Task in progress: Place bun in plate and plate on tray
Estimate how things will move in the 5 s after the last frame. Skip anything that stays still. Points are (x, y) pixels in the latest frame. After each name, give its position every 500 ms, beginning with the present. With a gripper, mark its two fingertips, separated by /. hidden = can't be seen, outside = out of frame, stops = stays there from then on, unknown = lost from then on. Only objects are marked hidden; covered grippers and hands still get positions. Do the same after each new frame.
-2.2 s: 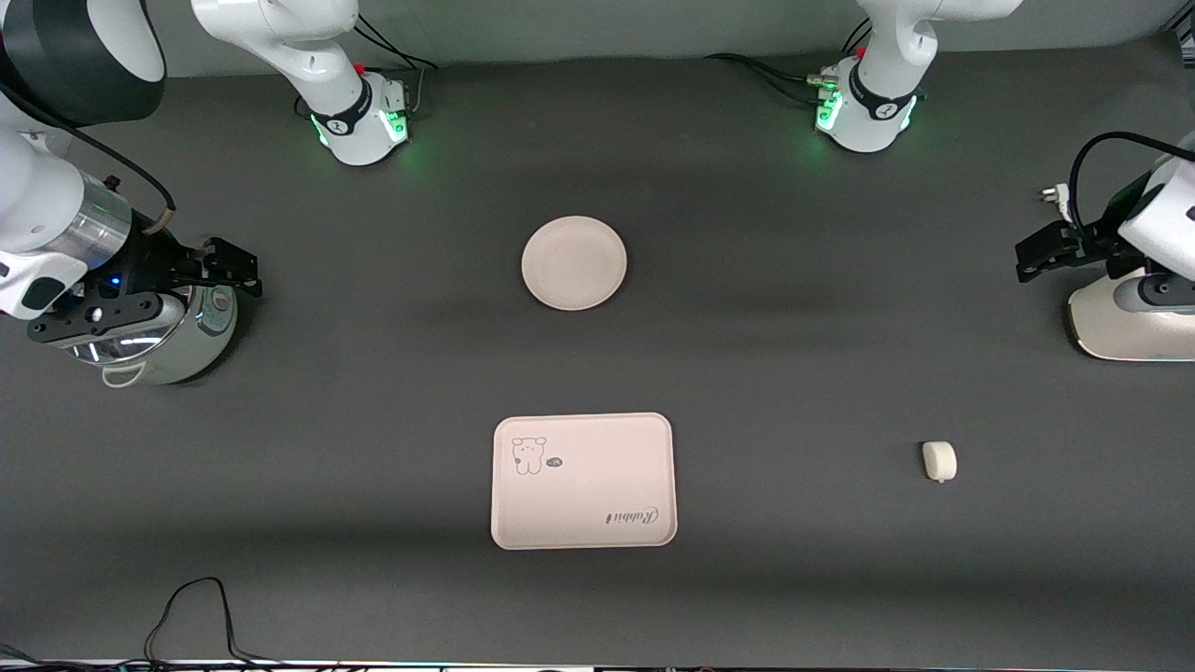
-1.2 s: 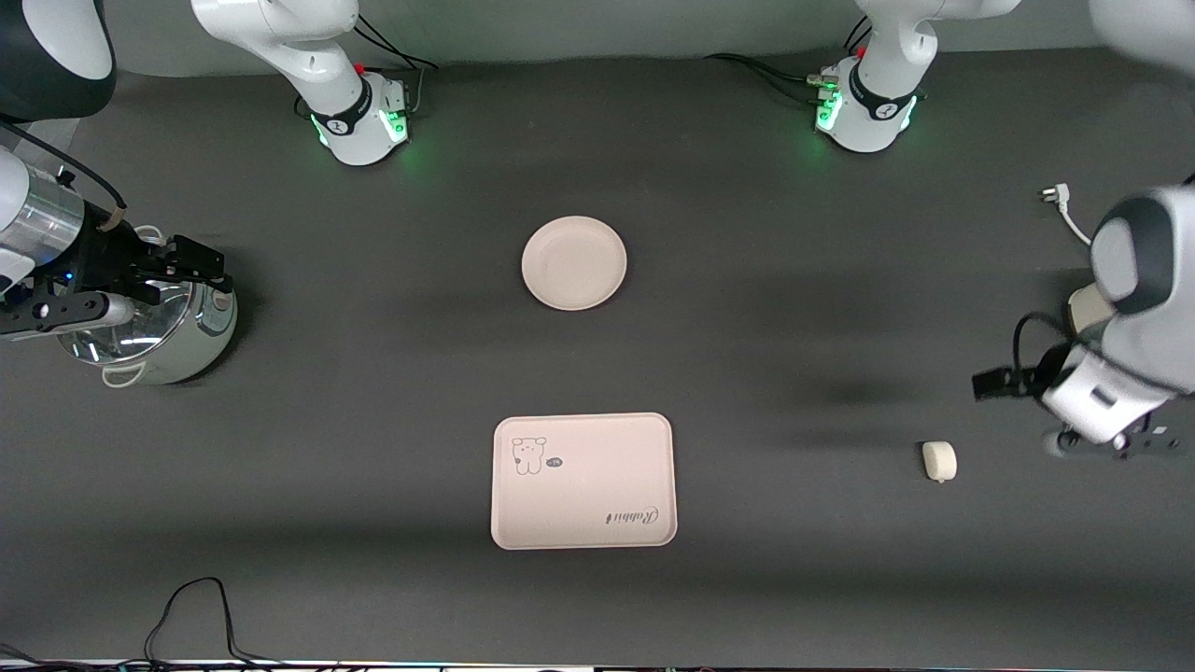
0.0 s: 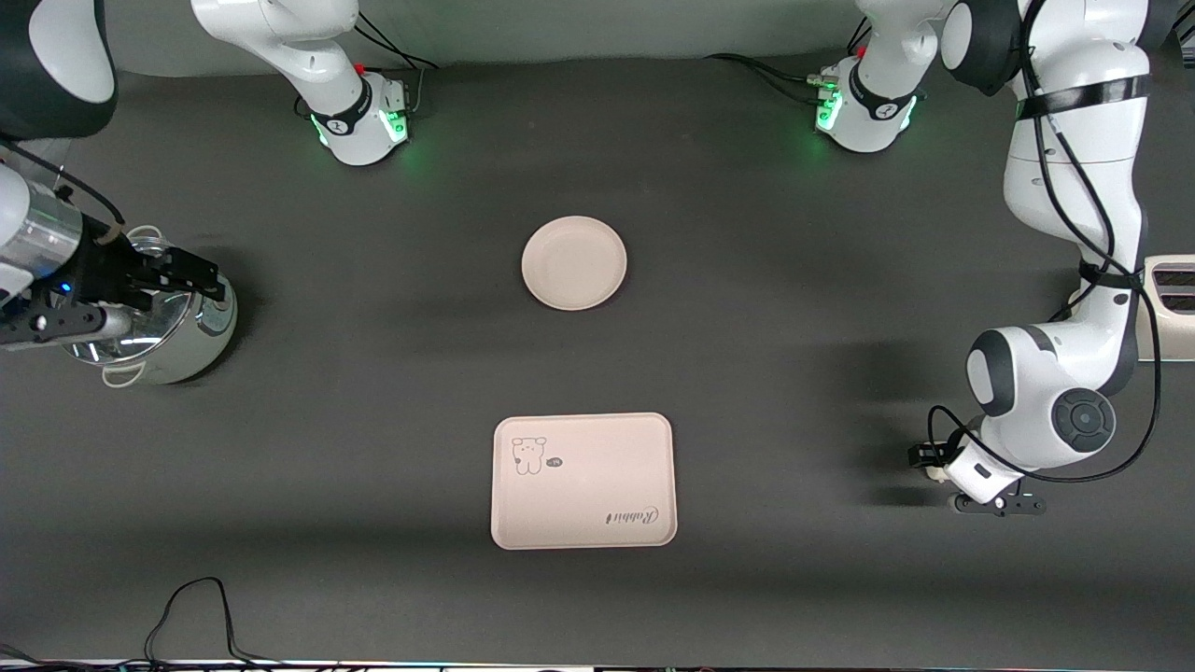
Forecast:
small white bun: (939, 461) (923, 454) (805, 366) hidden hidden hidden hidden hidden (568, 250) stops
robot's left gripper: (915, 462)/(953, 462) (921, 464)/(938, 464) (779, 363)/(798, 361) (583, 248)/(602, 242) (553, 237)/(569, 233) (554, 252)/(578, 247) (545, 254)/(590, 245) (610, 277)/(667, 263) (782, 331)/(845, 308) (968, 344)/(1036, 316) (1085, 294)/(1160, 276)
robot's right gripper: (152, 303)/(219, 294) (189, 356)/(248, 350) (221, 404)/(276, 401) (218, 426)/(273, 422) (243, 435)/(297, 429) (257, 433)/(311, 427) (300, 415)/(350, 408) (329, 343)/(377, 333) (348, 251)/(397, 239) (407, 273)/(452, 265) (478, 275)/(524, 270)

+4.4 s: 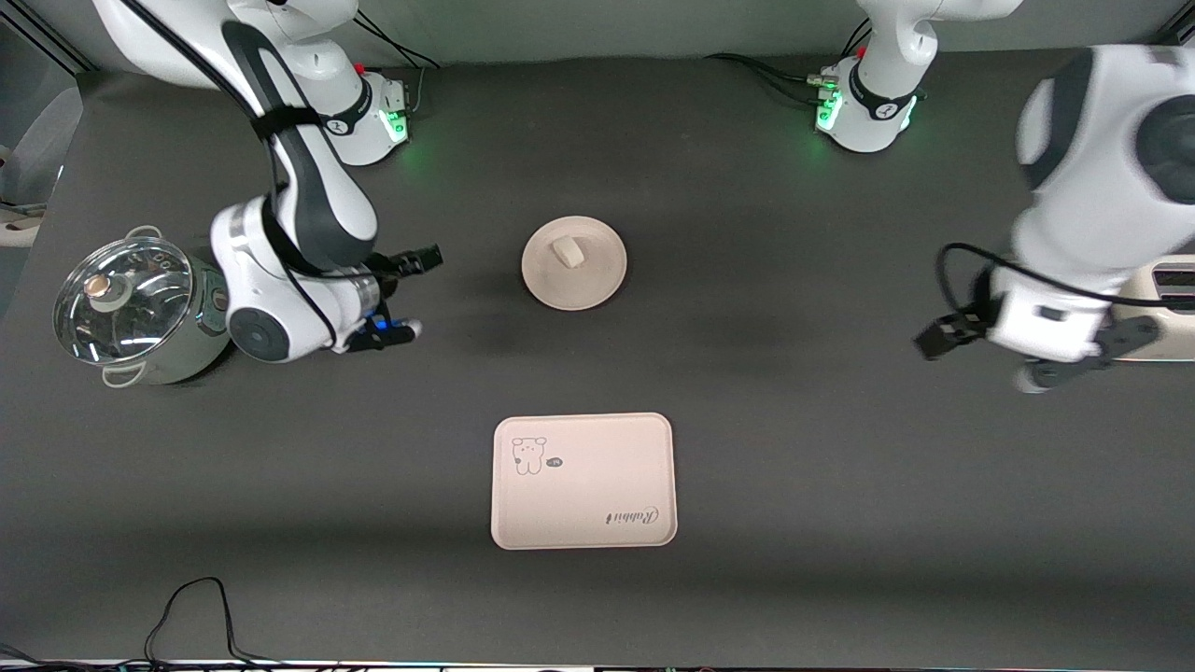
small white bun: (568, 250) (568, 250) (568, 250) (568, 250) (568, 250) (571, 250) (573, 252) (563, 257) (561, 290) (561, 327) (560, 364)
round beige plate: (573, 261) (573, 261) (573, 261) (574, 261) (575, 262) (577, 263) (579, 265) (567, 270) (564, 305) (561, 345) (559, 384)
robot's left gripper: (933, 351)/(999, 322) (1065, 309)/(1140, 288) (1069, 284)/(1147, 271) (1059, 282)/(1139, 273) (1047, 276)/(1128, 273) (1037, 278)/(1121, 278) (1013, 277)/(1096, 280) stops
robot's right gripper: (391, 262)/(437, 252) (465, 279)/(511, 274) (493, 277)/(538, 271) (501, 273)/(543, 269) (513, 269)/(539, 267) (526, 268)/(532, 267) (528, 266)/(532, 266) (517, 264)/(519, 264) (503, 271)/(505, 271) (496, 299)/(498, 299) (496, 363)/(498, 364)

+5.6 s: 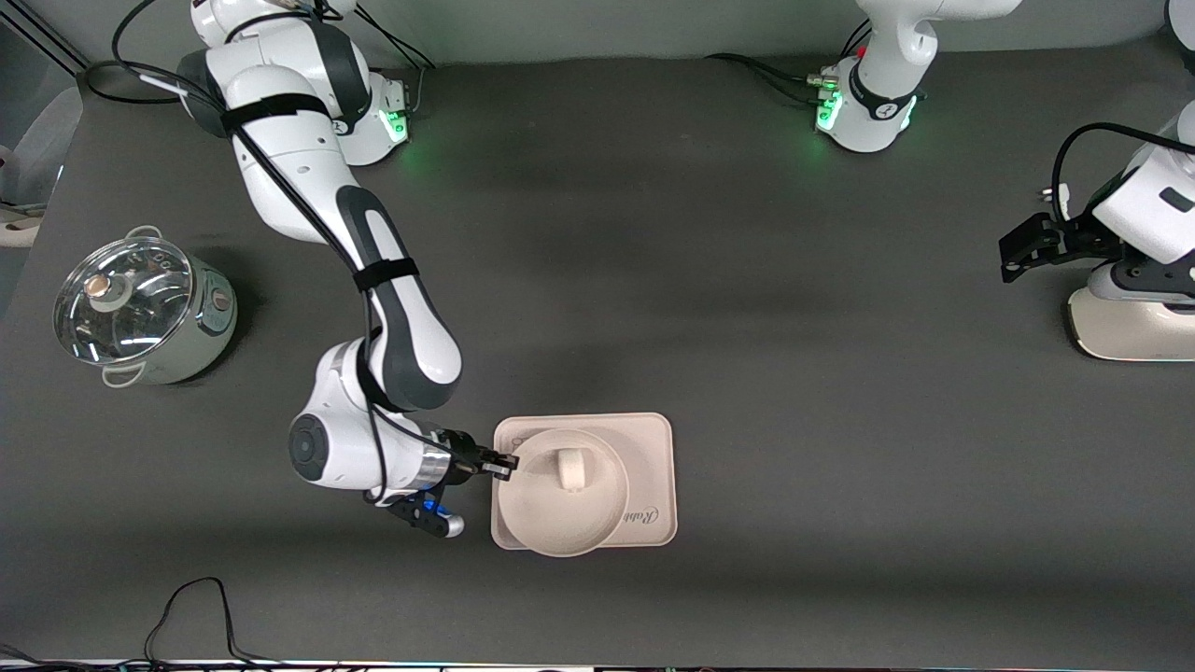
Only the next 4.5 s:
small white bun: (571, 469) (590, 476) (596, 476) stops
round beige plate: (564, 493) (582, 499) (589, 498) stops
robot's left gripper: (1008, 275)/(1093, 279) (1008, 275)/(1092, 279) (1002, 275)/(1087, 280) (977, 297)/(1059, 304) (979, 297)/(1061, 304) stops
robot's right gripper: (514, 462)/(516, 463) (536, 469)/(538, 470) (545, 468)/(547, 468) (534, 462)/(559, 473) (470, 449)/(515, 460) (373, 412)/(429, 411) (293, 339)/(357, 334) (266, 332)/(333, 327) (180, 303)/(246, 304) (150, 286)/(217, 282)

